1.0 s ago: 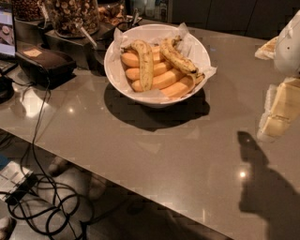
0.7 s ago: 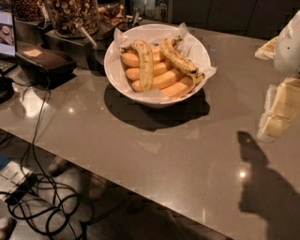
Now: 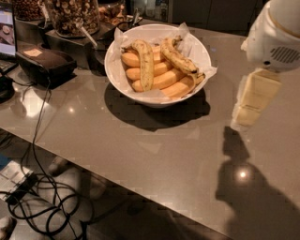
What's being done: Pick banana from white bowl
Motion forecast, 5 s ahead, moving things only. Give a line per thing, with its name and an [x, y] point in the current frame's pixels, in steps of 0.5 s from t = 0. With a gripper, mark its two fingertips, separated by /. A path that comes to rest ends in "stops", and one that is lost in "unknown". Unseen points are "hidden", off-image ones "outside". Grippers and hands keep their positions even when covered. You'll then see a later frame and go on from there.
robot gripper: [238, 128]/[240, 100] [213, 120]/[214, 93] [209, 117]/[209, 90] [189, 92]/[191, 69] [176, 79]/[181, 58] [167, 73]/[177, 55] [157, 67]/[177, 53] [156, 65]/[181, 50] [158, 68]/[184, 53] [165, 66]/[183, 55] [169, 65]/[180, 56]

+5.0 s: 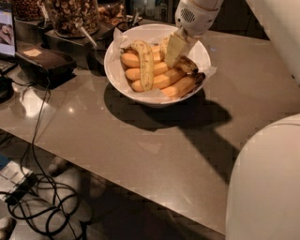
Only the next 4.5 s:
spotted yellow banana: [177, 56] [177, 55] [177, 55] [177, 49] [177, 46] [181, 42] [190, 45] [187, 51] [177, 68] [174, 69]
robot gripper: [169, 65]/[180, 56] [170, 64]/[180, 55] [171, 64]/[180, 54] [170, 59]/[178, 50] [170, 55]/[178, 47] [174, 52]/[181, 43] [183, 55]/[189, 45] [180, 61]/[187, 51] [172, 79]/[179, 67] [169, 82]/[176, 69]

